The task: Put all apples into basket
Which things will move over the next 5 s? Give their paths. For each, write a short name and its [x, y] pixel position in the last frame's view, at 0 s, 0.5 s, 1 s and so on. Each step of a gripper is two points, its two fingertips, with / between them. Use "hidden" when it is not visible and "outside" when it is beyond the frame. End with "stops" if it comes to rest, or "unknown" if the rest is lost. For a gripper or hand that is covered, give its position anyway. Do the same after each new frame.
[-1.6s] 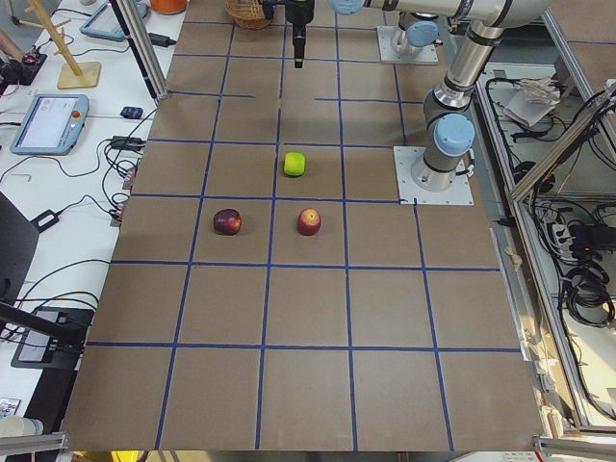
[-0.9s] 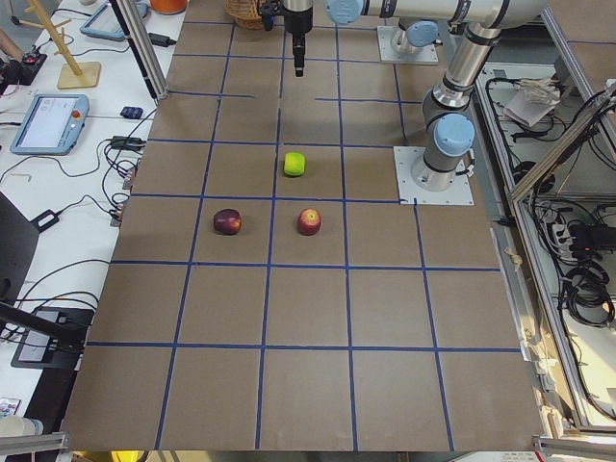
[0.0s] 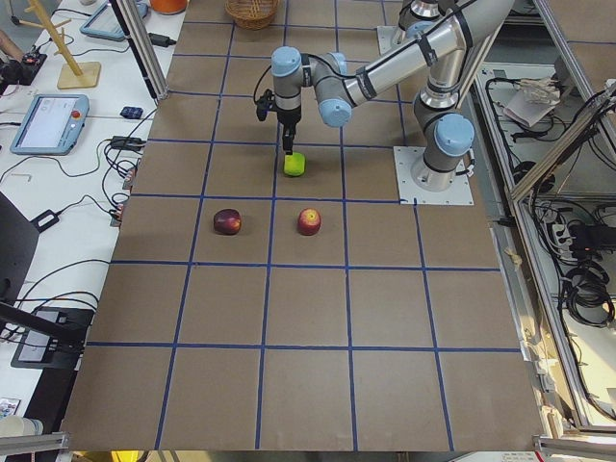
green apple: [295, 164] [290, 157] [285, 149] [282, 135] [283, 110] [284, 89] stops
robot's left gripper: [290, 154]/[293, 136] [294, 171]/[297, 152] [292, 173]/[293, 156] [282, 137]/[278, 121] [288, 98]/[282, 84] [287, 94]/[281, 79] [274, 89]/[268, 72] [265, 119]/[266, 100] [267, 167]/[274, 145] [286, 214]/[292, 190] [302, 233]/[306, 209]
robot's right gripper: outside outside outside outside outside outside outside outside [280, 19]/[280, 6] [277, 63]/[273, 50] [282, 87]/[277, 75]

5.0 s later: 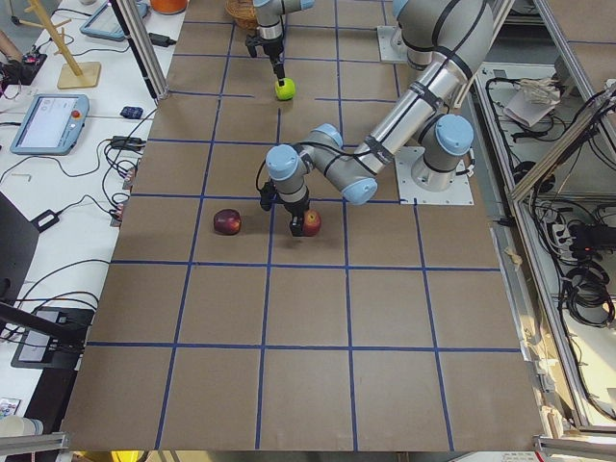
green apple: [285, 90] [283, 85] [280, 79] [278, 75] hidden hidden hidden hidden hidden hidden hidden
red-yellow apple: [309, 222] [310, 221] [310, 220] [309, 213] [297, 168] [285, 123] [276, 90] [274, 92] stops
robot's left gripper: [302, 233]/[306, 209] [304, 236]/[308, 212] [307, 231]/[310, 207] [305, 226]/[307, 206] [274, 175]/[274, 158] [276, 112]/[268, 98] [280, 97]/[271, 84] [274, 94]/[262, 77] [247, 111]/[239, 90] [223, 169]/[227, 146] [219, 220]/[228, 197]
robot's right gripper: [282, 87]/[278, 76] [288, 93]/[283, 82] [289, 102]/[283, 90] [276, 80]/[273, 70] [259, 24]/[261, 13] outside outside outside outside [254, 33]/[256, 23] [262, 67]/[267, 57]

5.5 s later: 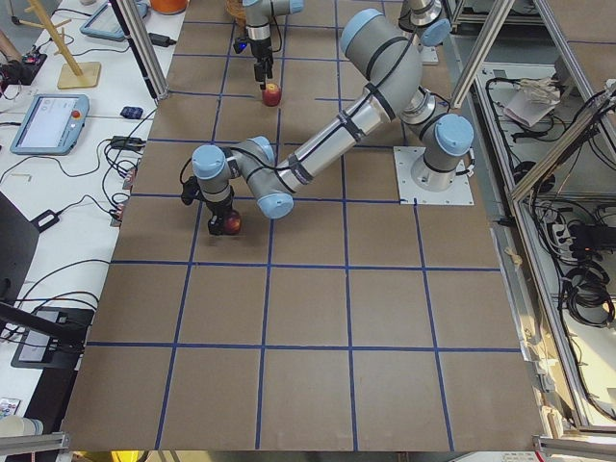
red-yellow apple: [271, 94] [271, 94] [269, 89] hidden hidden hidden [254, 1] [254, 1] [254, 2] hidden hidden
dark red apple: [227, 221] [228, 221] [237, 187] [252, 149] [270, 113] [282, 90] stops
robot's left gripper: [221, 233]/[230, 209] [224, 232]/[231, 211] [234, 202]/[237, 184] [254, 150]/[251, 134] [272, 110]/[265, 98] [286, 98]/[280, 86] [285, 88]/[277, 72] [297, 76]/[292, 59] [310, 68]/[309, 51] [299, 65]/[300, 46] [290, 63]/[291, 45]
robot's right gripper: [265, 91]/[271, 80] [270, 100]/[276, 89] [273, 102]/[278, 93] [258, 70]/[265, 61] [248, 20]/[254, 10] outside [256, 6]/outside [259, 7]/outside [258, 0]/outside [256, 4]/outside [267, 42]/[261, 31]

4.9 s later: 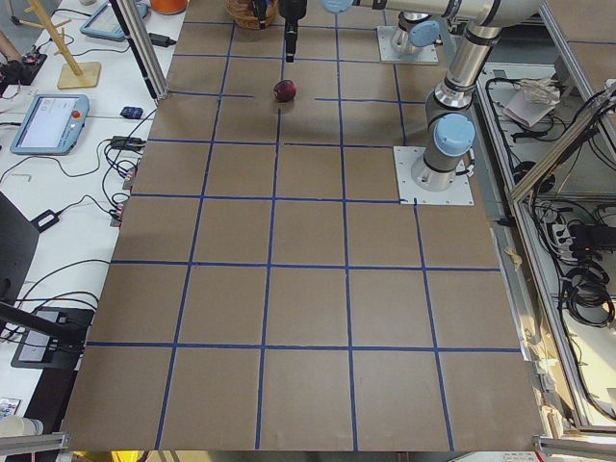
dark red apple: [285, 90] [285, 90] [285, 90] [285, 90] [285, 90] [283, 90] [274, 65] [264, 35] [254, 5] stops
robot's right gripper: [264, 33]/[258, 22] [276, 65]/[268, 54] [283, 87]/[274, 76] [287, 94]/[279, 83] [292, 97]/[284, 87] [290, 98]/[284, 89] [269, 69]/[267, 60] [257, 25]/[259, 15] [256, 6]/outside stops

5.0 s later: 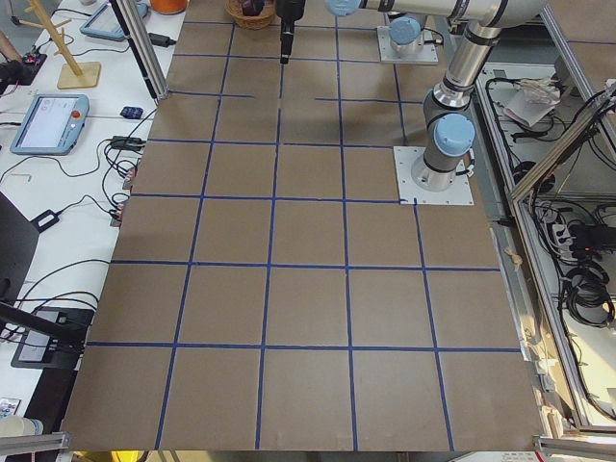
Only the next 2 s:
robot's right gripper: [256, 10]/outside outside outside outside outside

